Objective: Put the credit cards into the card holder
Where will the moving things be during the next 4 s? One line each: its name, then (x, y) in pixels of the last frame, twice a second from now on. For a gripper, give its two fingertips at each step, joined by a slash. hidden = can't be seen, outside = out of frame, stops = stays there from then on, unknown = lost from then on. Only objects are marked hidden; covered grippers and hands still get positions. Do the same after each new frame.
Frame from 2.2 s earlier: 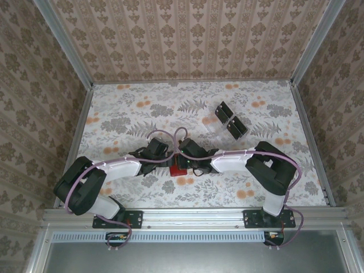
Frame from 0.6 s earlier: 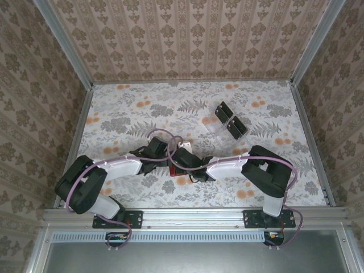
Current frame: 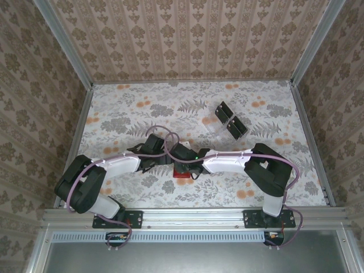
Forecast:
robot's left gripper: (151, 157)/(169, 156) (150, 150)/(168, 147) (125, 130)/(144, 125) (100, 130)/(121, 126) (105, 130)/(125, 128) (107, 130)/(127, 129) stops
robot's right gripper: (178, 165)/(184, 164) (178, 157)/(187, 156) (218, 123)/(235, 127) (262, 120)/(281, 130) (265, 134)/(284, 144) (260, 127)/(279, 134) (249, 122)/(268, 124) (246, 120)/(266, 122) (246, 120)/(266, 122)

